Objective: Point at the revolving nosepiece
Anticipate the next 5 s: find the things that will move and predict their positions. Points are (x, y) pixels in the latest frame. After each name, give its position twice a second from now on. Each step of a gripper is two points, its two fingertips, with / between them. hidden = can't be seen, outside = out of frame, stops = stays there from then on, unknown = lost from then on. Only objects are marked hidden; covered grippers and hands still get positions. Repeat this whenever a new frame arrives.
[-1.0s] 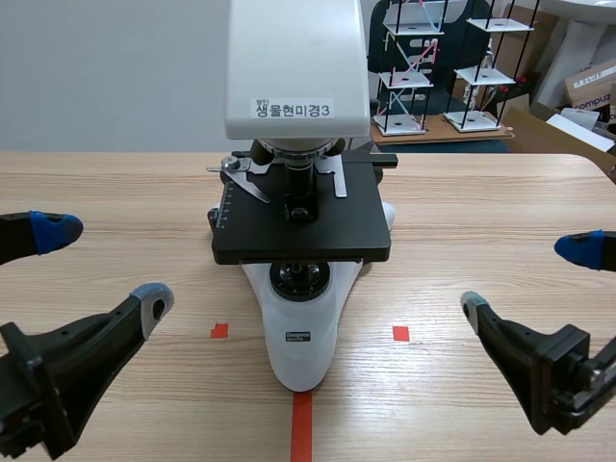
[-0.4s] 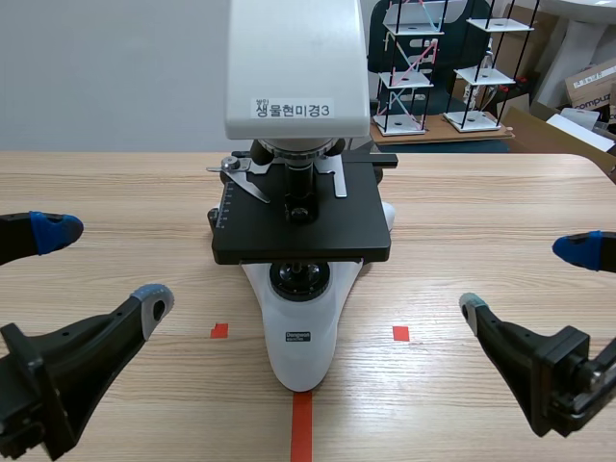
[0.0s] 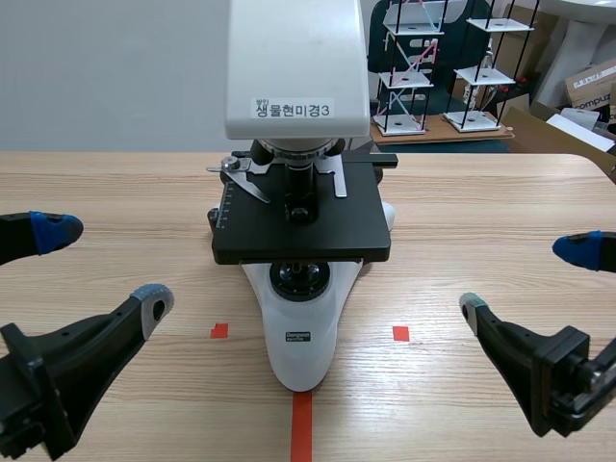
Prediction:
robot's right gripper: (484, 300)/(571, 247) (484, 300)/(571, 247) (484, 300)/(571, 247) (512, 274)/(546, 252) (524, 132)/(525, 132) (454, 116)/(454, 116) (392, 118)/(392, 118) (384, 122)/(385, 122) stops

